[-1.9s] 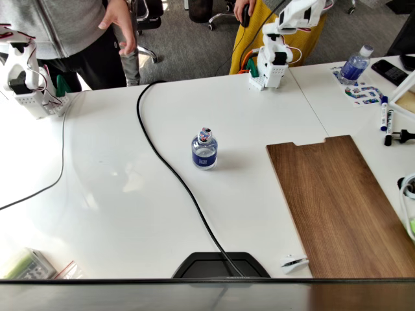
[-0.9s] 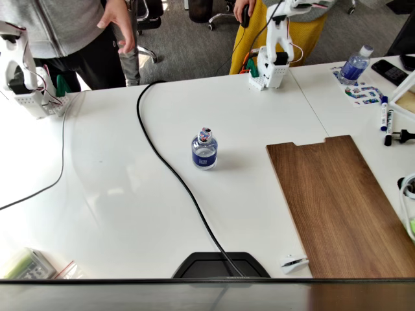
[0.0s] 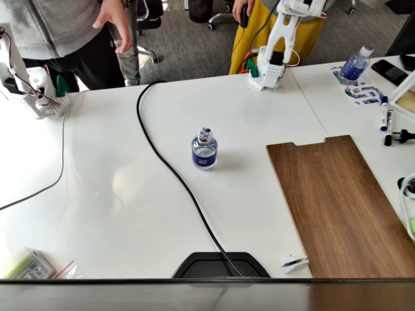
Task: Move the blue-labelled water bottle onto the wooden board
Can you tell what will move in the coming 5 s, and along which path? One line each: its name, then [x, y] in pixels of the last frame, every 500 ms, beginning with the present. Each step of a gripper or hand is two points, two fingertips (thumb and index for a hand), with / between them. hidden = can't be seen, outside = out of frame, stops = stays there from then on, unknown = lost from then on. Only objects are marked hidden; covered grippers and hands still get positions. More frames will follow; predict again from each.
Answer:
right gripper: outside outside [200, 26]/[211, 36] [186, 48]/[205, 67] [178, 72]/[204, 101] [198, 101]/[225, 126] [203, 111]/[229, 131] [200, 109]/[225, 126] [185, 104]/[207, 123] [191, 121]/[212, 139] [193, 127]/[213, 146]
hand on the left: [94, 27]/[121, 53] [89, 27]/[116, 53] [85, 25]/[111, 52] [80, 24]/[106, 49] [74, 22]/[101, 47] [69, 23]/[97, 48] [69, 25]/[97, 50] [70, 27]/[98, 52] [70, 28]/[99, 52] [70, 29]/[99, 51] [68, 31]/[97, 54]

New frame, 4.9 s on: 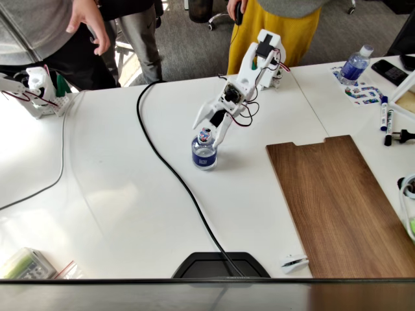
blue-labelled water bottle with patterned cap: [204, 150] [204, 150] [201, 152] [198, 153] [194, 153] [191, 152] [191, 154] [206, 141] [228, 109] [300, 120] [380, 117]
right gripper: [193, 128]/[213, 148] [191, 122]/[209, 141] [189, 131]/[208, 148] [188, 136]/[205, 152] [187, 139]/[202, 153] [186, 143]/[200, 155] [185, 144]/[198, 155] [195, 126]/[212, 135] [217, 80]/[239, 87] [307, 87]/[336, 95] [411, 74]/[414, 75]
hand on the left: [68, 31]/[97, 54] [68, 33]/[97, 56] [70, 33]/[99, 55] [70, 33]/[99, 55] [69, 33]/[100, 55] [68, 34]/[100, 56] [68, 34]/[100, 55] [67, 33]/[98, 56] [68, 29]/[100, 55] [81, 21]/[108, 47] [89, 19]/[112, 46]
hand on the right: [243, 13]/[234, 19] [241, 13]/[233, 20] [241, 13]/[233, 21] [242, 14]/[234, 21] [242, 14]/[234, 21] [242, 14]/[234, 21] [242, 14]/[234, 21] [241, 15]/[234, 22] [243, 15]/[235, 22] [251, 10]/[242, 17] [247, 5]/[239, 15]

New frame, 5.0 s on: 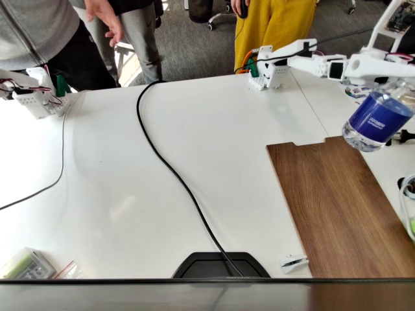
blue-labelled water bottle with patterned cap: [380, 117] [373, 133] [367, 150] [362, 167] [357, 176] [348, 178] [341, 182] [327, 189] [316, 192] [318, 192] [326, 192]
right gripper: [411, 74]/[414, 75] [404, 102]/[413, 102] [397, 130]/[412, 129] [392, 157]/[407, 156] [386, 166]/[400, 166] [375, 162]/[390, 165] [366, 168]/[380, 170] [349, 180]/[363, 182] [336, 186]/[350, 187] [338, 185]/[351, 185] [345, 183]/[359, 183]
hand on the left: [89, 19]/[112, 46] [90, 24]/[115, 49] [91, 29]/[118, 51] [94, 33]/[122, 54] [100, 37]/[126, 57] [102, 37]/[129, 57] [103, 38]/[129, 57] [101, 41]/[129, 59] stops
hand on the right: [247, 5]/[239, 15] [250, 4]/[243, 11] [253, 3]/[247, 7] [257, 3]/[251, 6] [259, 4]/[253, 6] [263, 3]/[257, 6] [266, 2]/[259, 5] outside outside outside [241, 11]/[228, 19]

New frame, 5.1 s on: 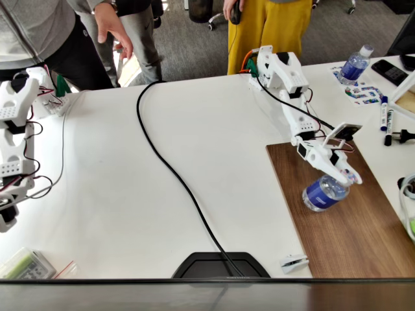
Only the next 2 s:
right gripper: [347, 183]/[361, 183] [344, 183]/[359, 183] [345, 182]/[363, 182] [345, 181]/[367, 181] [345, 181]/[371, 179]
hand on the left: [101, 41]/[128, 58] [100, 41]/[127, 59] [97, 40]/[125, 57] [94, 38]/[122, 56] [91, 36]/[119, 54]

